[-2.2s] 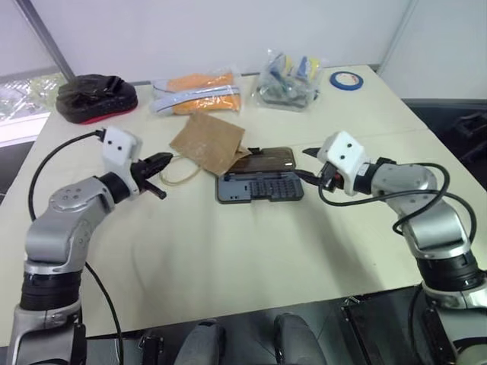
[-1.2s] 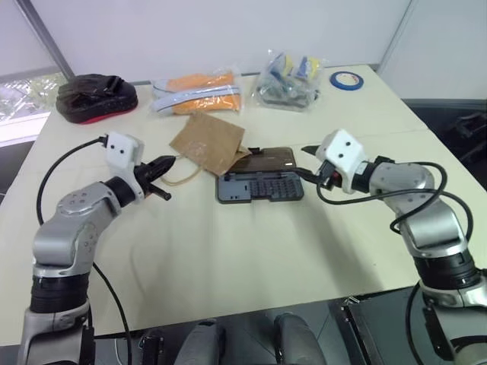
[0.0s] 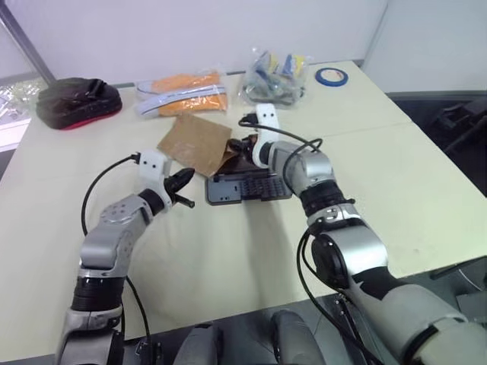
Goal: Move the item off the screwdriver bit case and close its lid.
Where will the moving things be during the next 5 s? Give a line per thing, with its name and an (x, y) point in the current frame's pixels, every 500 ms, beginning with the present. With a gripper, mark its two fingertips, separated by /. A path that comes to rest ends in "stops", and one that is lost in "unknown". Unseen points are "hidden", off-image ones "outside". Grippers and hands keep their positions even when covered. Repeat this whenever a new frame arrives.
brown paper bag: (196, 145) (190, 147) (188, 148) (189, 149) (242, 141) (338, 139) (386, 159) (411, 172) stops
left gripper: (194, 170)/(194, 172) (193, 170)/(193, 173) (191, 170)/(191, 173) (191, 169)/(191, 171) (196, 167)/(196, 170) (206, 167)/(206, 170) (210, 167)/(209, 170) stops
right gripper: (228, 141)/(229, 148) (214, 141)/(217, 147) (208, 143)/(210, 147) (212, 142)/(213, 145) (260, 135)/(261, 138) (351, 136)/(352, 139) (405, 155)/(406, 158) (429, 169)/(447, 180) (393, 154)/(418, 174) (320, 132)/(321, 144) (270, 153)/(274, 160)

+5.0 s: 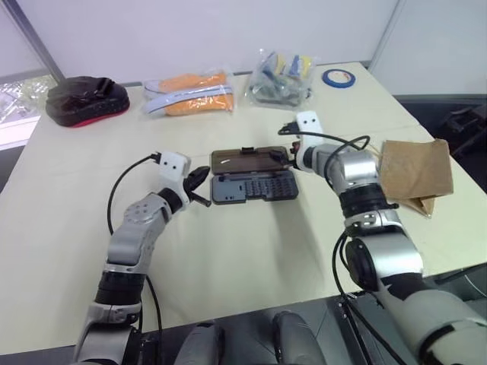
grey screwdriver bit case with tinted lid: (253, 176) (254, 179) (256, 184) (257, 193) (257, 204) (257, 215) (261, 224) (266, 240) (269, 240) (275, 232) (276, 230)
right gripper: (270, 153)/(274, 160) (272, 156)/(275, 162) (275, 160)/(277, 163) (277, 168)/(278, 171) (280, 175)/(281, 179) (283, 183)/(284, 187) (286, 191)/(287, 195) (290, 197)/(292, 203) (290, 195)/(293, 202) (294, 191)/(297, 200) (288, 185)/(293, 194)

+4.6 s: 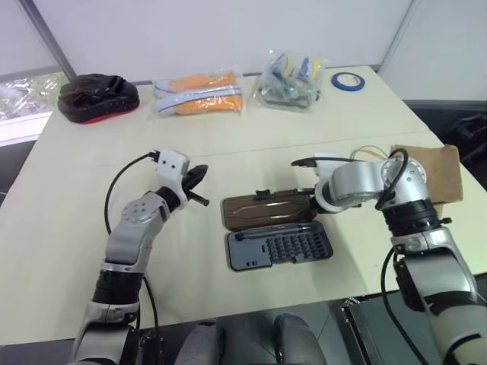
brown paper bag: (422, 179) (420, 179) (420, 178) (421, 179) (421, 178) (422, 179) (422, 179) (422, 179) (419, 179) (417, 178) (410, 176)
left gripper: (208, 166)/(207, 168) (212, 166)/(212, 169) (237, 186)/(237, 188) (249, 227)/(248, 229) (248, 253)/(247, 255) (251, 253)/(250, 255) (252, 252)/(252, 255) (253, 252)/(252, 255) (252, 253)/(251, 255) (253, 250)/(252, 252) (253, 247)/(252, 249)
right gripper: (295, 191)/(298, 199) (287, 184)/(292, 193) (287, 160)/(275, 171) (283, 143)/(260, 159) (287, 141)/(264, 157) (283, 163)/(271, 188) (283, 175)/(272, 198) (285, 178)/(275, 198) (280, 186)/(275, 196) (277, 188)/(274, 196) (276, 181)/(270, 194)

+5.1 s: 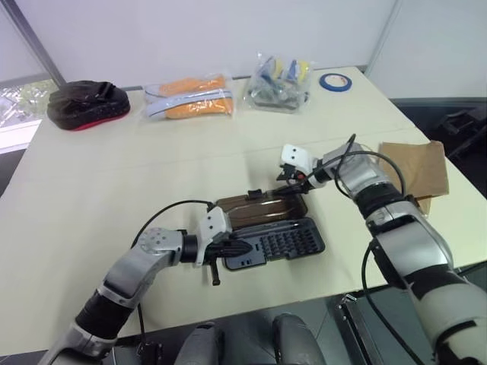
brown paper bag: (409, 176) (409, 175) (410, 175) (410, 174) (413, 176) (415, 176) (418, 178) (421, 179) stops
grey screwdriver bit case with tinted lid: (269, 229) (264, 222) (259, 216) (254, 213) (250, 214) (254, 216) (258, 220) (265, 229) (266, 233) stops
left gripper: (253, 246)/(252, 249) (242, 221)/(241, 223) (232, 195)/(231, 197) (203, 159)/(202, 162) (209, 182)/(208, 185) (225, 187)/(224, 190) (243, 196)/(242, 199) (240, 219)/(240, 222) (236, 211)/(235, 214) (243, 208)/(242, 211) (252, 226)/(251, 229)
right gripper: (276, 179)/(269, 193) (277, 180)/(273, 195) (277, 180)/(277, 197) (267, 176)/(275, 197) (262, 170)/(270, 196) (272, 163)/(275, 196) (300, 152)/(293, 187) (301, 154)/(290, 188) (274, 205)/(272, 238) (266, 240)/(263, 246) (269, 245)/(267, 252)

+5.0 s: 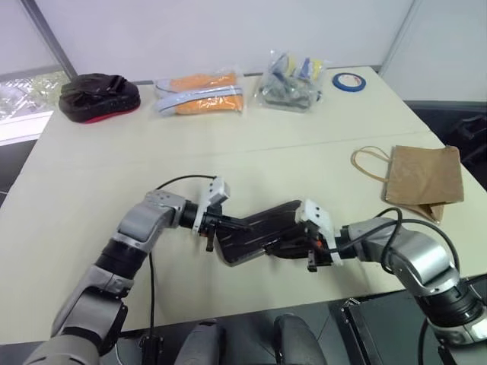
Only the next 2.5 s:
left gripper: (252, 226)/(251, 229) (257, 228)/(256, 231) (256, 221)/(255, 224) (259, 205)/(258, 207) (262, 212)/(260, 214) (257, 211)/(256, 214)

